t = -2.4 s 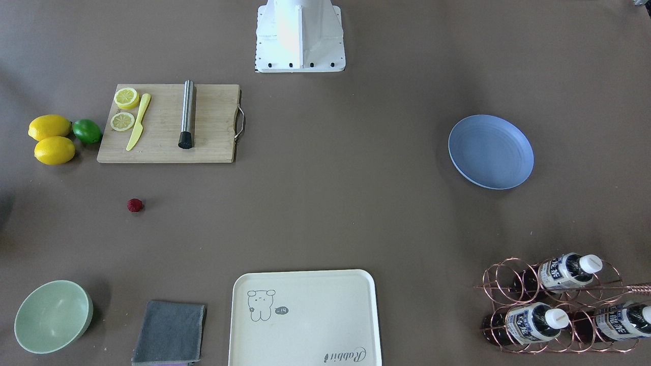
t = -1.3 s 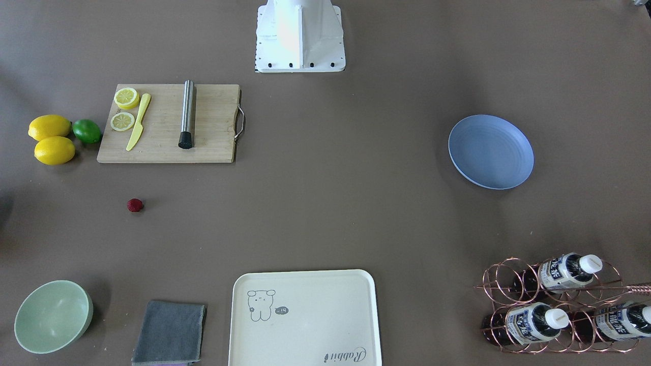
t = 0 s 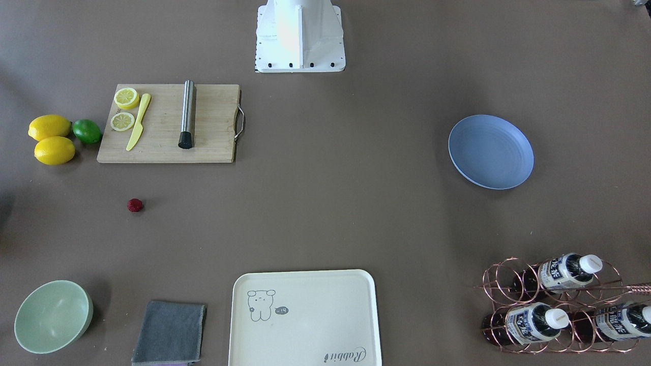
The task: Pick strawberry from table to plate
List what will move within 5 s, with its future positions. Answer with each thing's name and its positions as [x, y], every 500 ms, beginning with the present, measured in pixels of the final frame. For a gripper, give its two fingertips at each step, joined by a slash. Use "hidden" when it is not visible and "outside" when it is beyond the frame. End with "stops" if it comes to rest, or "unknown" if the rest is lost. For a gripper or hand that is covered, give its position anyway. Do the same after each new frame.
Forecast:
blue plate: [491, 151] [491, 151] [491, 151] [491, 151] [491, 151] [491, 151] [491, 151] [491, 151] [491, 151] [482, 151] [466, 150]
robot's left gripper: outside outside outside [644, 177]/[607, 159] [583, 187]/[548, 175] [564, 188]/[534, 176] [552, 177]/[524, 163] [542, 170]/[521, 159] [536, 169]/[517, 158] [523, 164]/[521, 163] [507, 162]/[506, 161]

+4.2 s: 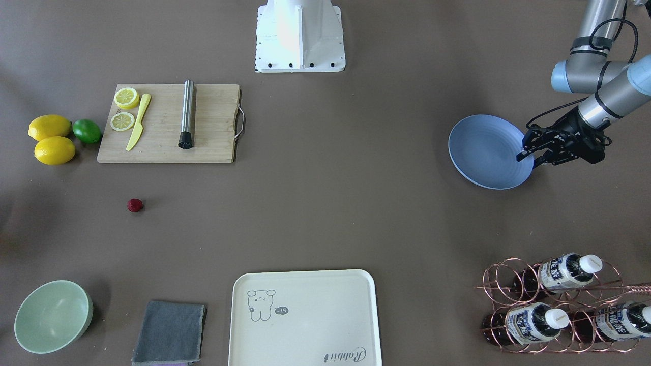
blue plate: [491, 151] [476, 150] [446, 153] [384, 163] [323, 174] [307, 178] [303, 181] stops
robot's left gripper: [532, 167]/[517, 159] [519, 163]/[518, 162] [486, 163]/[485, 163] [419, 181]/[418, 181] [361, 180]/[359, 179] [346, 184]/[345, 184] [356, 187]/[342, 183] [414, 192]/[381, 184] [525, 188]/[491, 173] [636, 180]/[597, 164] outside
robot's right gripper: outside outside outside outside outside outside outside outside [6, 156]/outside [73, 178]/[29, 180] [136, 197]/[96, 197]

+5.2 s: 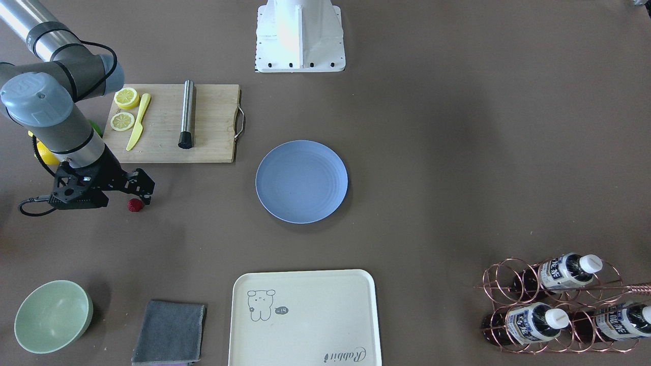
red strawberry: [135, 205] [135, 205] [135, 205] [136, 205] [136, 204] [149, 202] [205, 194] [261, 187] [294, 182] [296, 181] [299, 180]
robot's right gripper: [147, 202]/[107, 204] [151, 210]/[113, 212] [150, 212]/[118, 213] [152, 211]/[123, 212] [149, 209]/[123, 209] [151, 205]/[137, 206] [199, 201]/[187, 201] [277, 190]/[265, 187] [305, 187]/[293, 184] [308, 182]/[297, 180] [310, 186]/[291, 181]

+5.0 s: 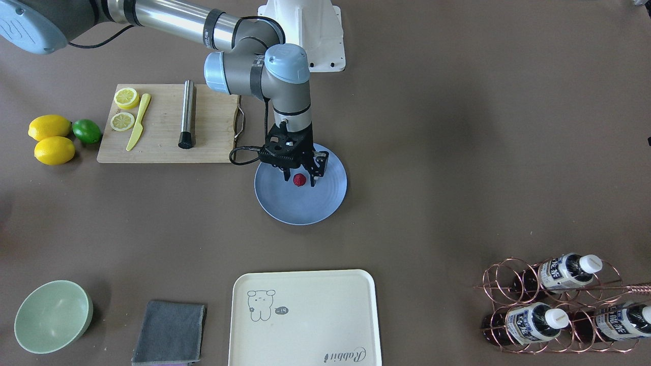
robot's left gripper: outside outside/[645, 139] outside outside outside outside outside outside outside outside outside
robot's right gripper: [311, 186]/[290, 181] [299, 191]/[264, 182] [193, 202]/[150, 195] [71, 204]/[19, 203] outside outside outside stops

